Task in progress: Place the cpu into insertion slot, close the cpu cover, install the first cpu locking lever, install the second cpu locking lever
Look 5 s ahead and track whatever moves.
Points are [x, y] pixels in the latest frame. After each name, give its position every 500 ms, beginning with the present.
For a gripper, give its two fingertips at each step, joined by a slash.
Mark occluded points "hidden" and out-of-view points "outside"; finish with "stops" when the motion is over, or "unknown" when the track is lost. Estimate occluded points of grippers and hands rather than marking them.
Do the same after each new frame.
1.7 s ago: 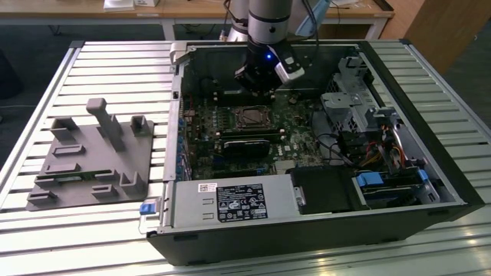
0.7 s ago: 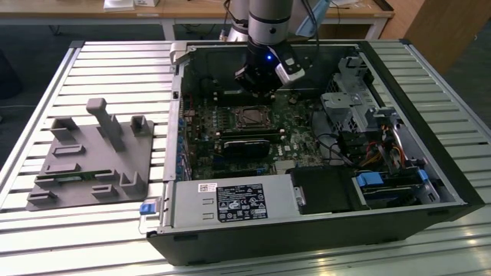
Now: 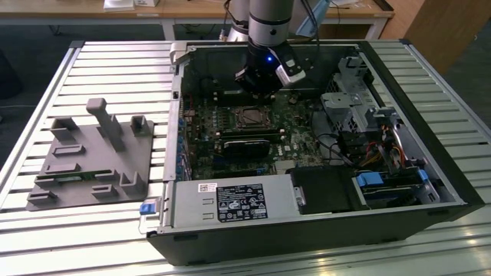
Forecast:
gripper: [259, 109]/[259, 109] [259, 110]/[259, 110] [259, 110]/[259, 110] [260, 106]/[259, 106] [260, 105]/[260, 105] [260, 106]/[260, 106] [261, 110]/[261, 110] [262, 116]/[262, 116] [262, 115]/[261, 115] [262, 118]/[261, 118] [263, 122]/[262, 122]

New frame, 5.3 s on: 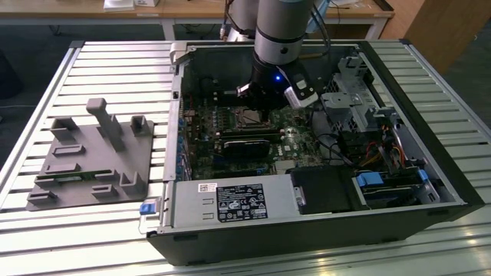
gripper: [262, 124]/[262, 124] [260, 125]/[259, 125] [259, 127]/[258, 127] [252, 127]/[251, 127] [251, 127]/[251, 127] [251, 127]/[251, 127] [249, 127]/[249, 127] [246, 127]/[246, 127] stops

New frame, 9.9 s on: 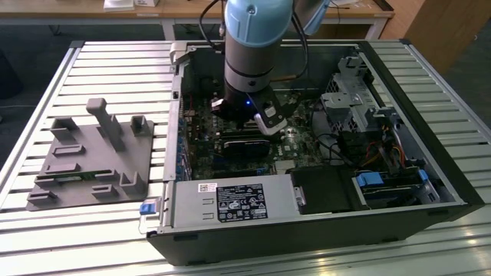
gripper: [239, 130]/[239, 130] [239, 131]/[238, 131] [238, 132]/[238, 132] [238, 132]/[238, 132] [238, 132]/[238, 132] [236, 131]/[236, 131] [234, 131]/[234, 131] [234, 131]/[234, 131] [234, 128]/[234, 128] [234, 125]/[234, 125] [235, 121]/[234, 121]

